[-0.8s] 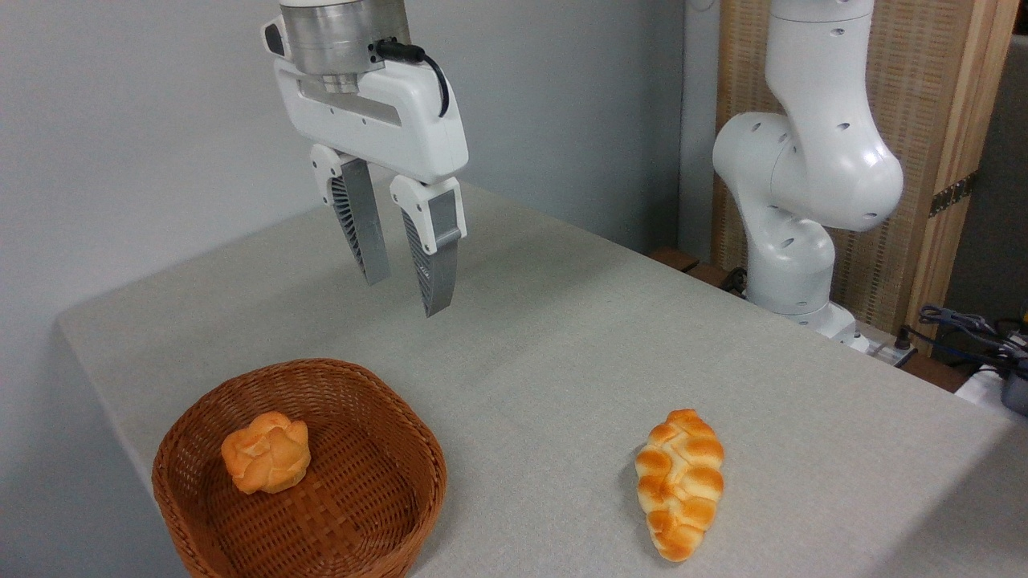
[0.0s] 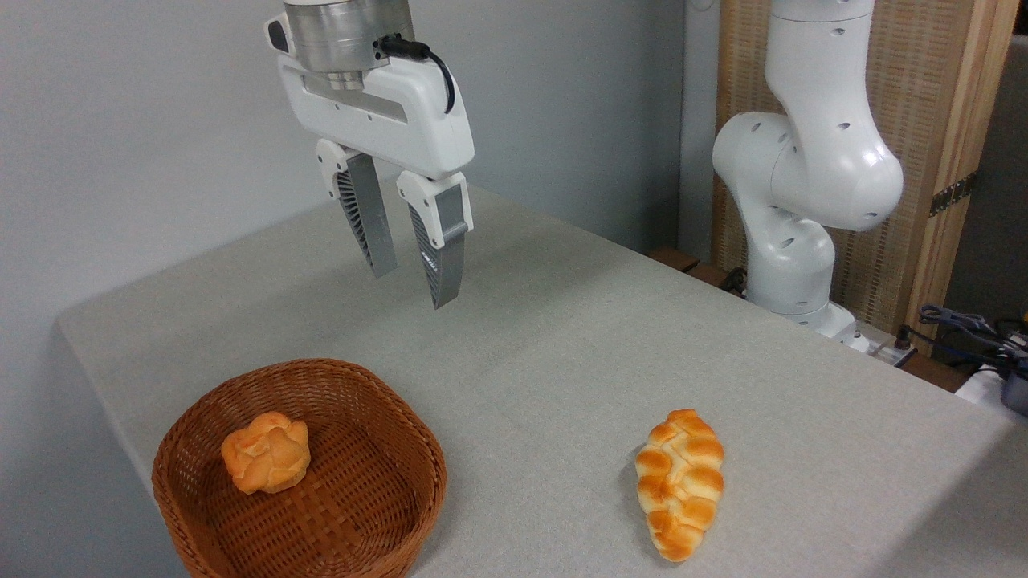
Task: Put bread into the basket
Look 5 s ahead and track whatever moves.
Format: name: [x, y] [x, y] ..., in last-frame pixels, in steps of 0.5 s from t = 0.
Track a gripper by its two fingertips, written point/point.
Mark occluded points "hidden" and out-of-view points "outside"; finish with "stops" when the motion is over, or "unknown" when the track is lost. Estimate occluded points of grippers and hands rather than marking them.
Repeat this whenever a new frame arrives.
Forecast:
white gripper with gray fingers: [382, 275]/[442, 307] [387, 279]/[450, 310] [403, 283]/[472, 313] [450, 287]/[527, 315] [495, 310]/[573, 337] [543, 360]/[626, 385] [591, 410]/[678, 433] [628, 451]/[718, 472] [644, 475]/[734, 492] [645, 479]/[732, 496] [647, 479]/[728, 498]

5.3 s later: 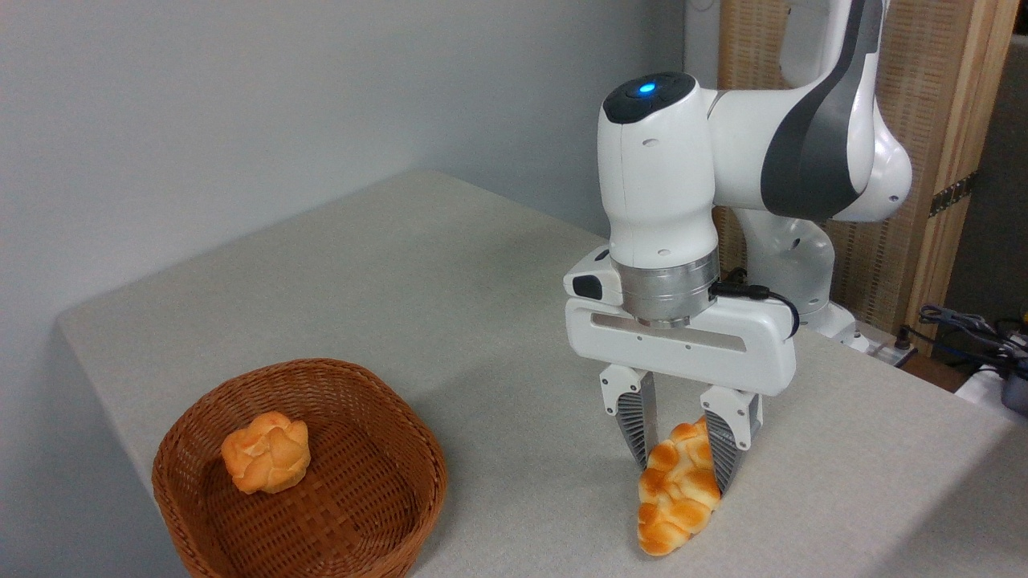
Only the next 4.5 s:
long braided bread: [681, 483] [618, 445] [442, 392] [338, 441] [307, 485] [309, 495] stops
white gripper with gray fingers: [649, 478]/[721, 496] [596, 433]/[646, 450] [430, 385]/[469, 403] [321, 424]/[367, 448] [284, 421]/[346, 454] [340, 335]/[399, 363] [394, 270]/[451, 295] [445, 289]/[500, 316] [433, 290]/[486, 323] [416, 293]/[468, 325]

